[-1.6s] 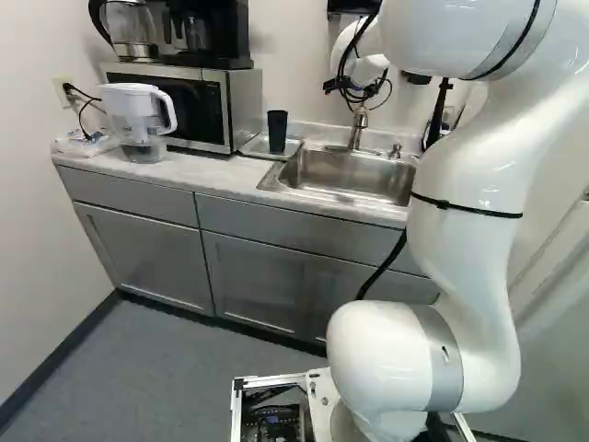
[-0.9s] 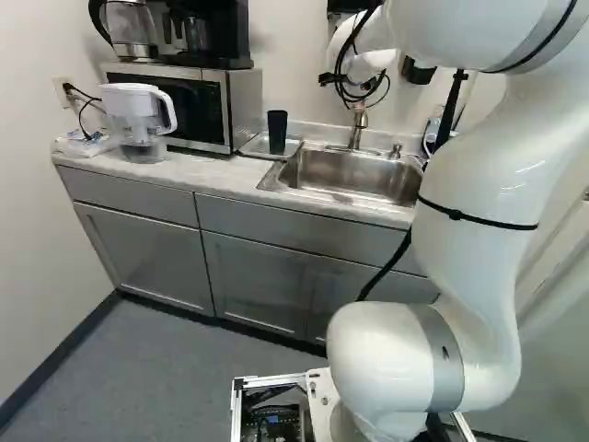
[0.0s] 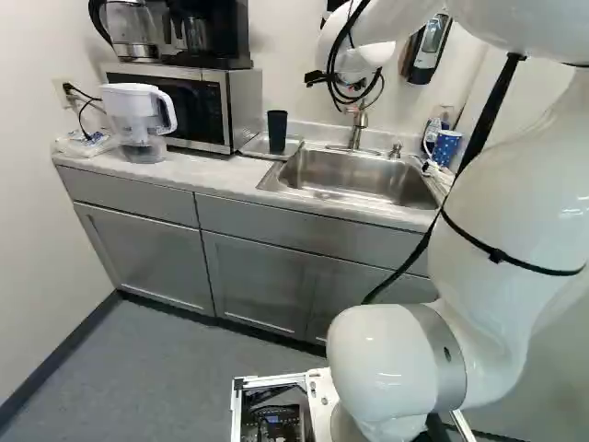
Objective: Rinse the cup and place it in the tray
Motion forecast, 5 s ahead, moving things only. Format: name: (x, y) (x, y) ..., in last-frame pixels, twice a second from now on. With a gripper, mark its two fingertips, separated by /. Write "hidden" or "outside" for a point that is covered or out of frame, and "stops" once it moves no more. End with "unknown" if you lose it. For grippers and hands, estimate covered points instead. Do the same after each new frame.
black robot gripper with red fingertips: (309, 85)/(349, 110) (307, 96)/(351, 117) (308, 109)/(354, 122) (313, 123)/(360, 128) (319, 130)/(365, 133) (324, 132)/(369, 135) (329, 134)/(373, 137) stops

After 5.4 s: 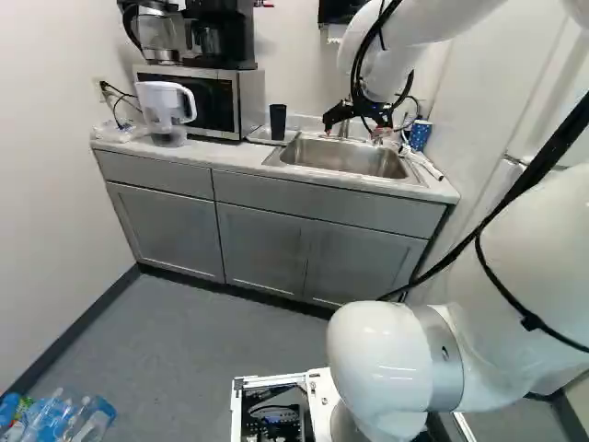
black robot gripper with red fingertips: (329, 134)/(373, 137) (329, 134)/(373, 137) (329, 134)/(373, 137) (329, 134)/(373, 137) (328, 135)/(373, 138) (326, 139)/(371, 144) (322, 147)/(366, 158) (316, 158)/(360, 179) (310, 172)/(357, 206) (305, 186)/(354, 229) (303, 195)/(352, 248)

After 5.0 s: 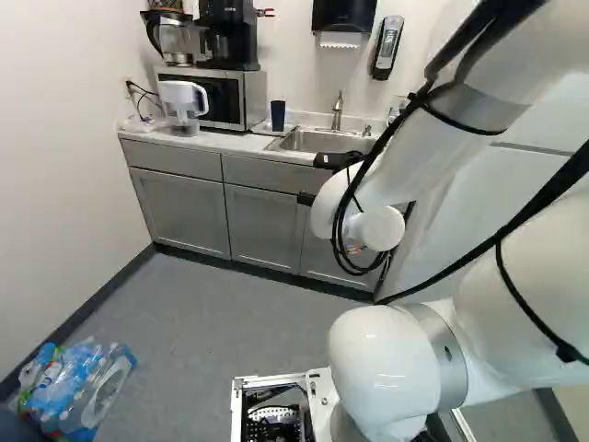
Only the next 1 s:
black robot gripper with red fingertips: (303, 195)/(352, 249) (302, 200)/(350, 261) (302, 201)/(350, 264)

